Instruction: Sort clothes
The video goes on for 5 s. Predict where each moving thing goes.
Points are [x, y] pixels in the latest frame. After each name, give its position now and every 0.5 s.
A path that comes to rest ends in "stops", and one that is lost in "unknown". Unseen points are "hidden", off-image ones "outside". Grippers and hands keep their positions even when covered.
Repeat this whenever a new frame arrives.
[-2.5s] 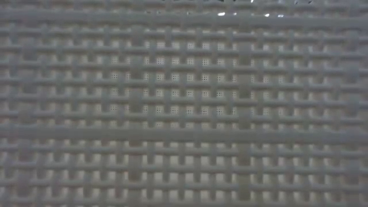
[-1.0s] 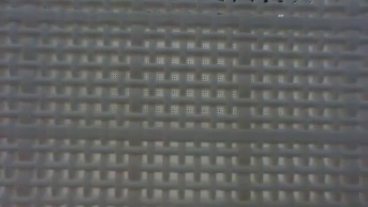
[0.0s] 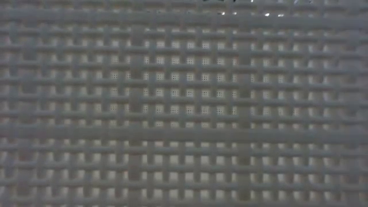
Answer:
white woven plastic basket: [184, 103] [184, 103] [184, 103] [184, 103] [184, 103] [184, 103] [184, 102] [183, 102] [183, 102] [182, 100] [180, 92]
white mesh garment: [184, 109] [184, 109] [184, 109] [179, 110] [144, 114] [103, 111] [70, 105] hidden hidden hidden hidden

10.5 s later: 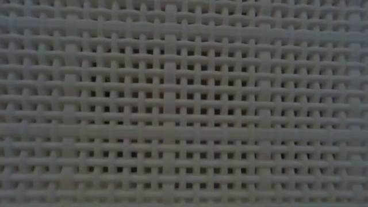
white woven plastic basket: [195, 103] [195, 103] [195, 103] [193, 103] [187, 103] stops

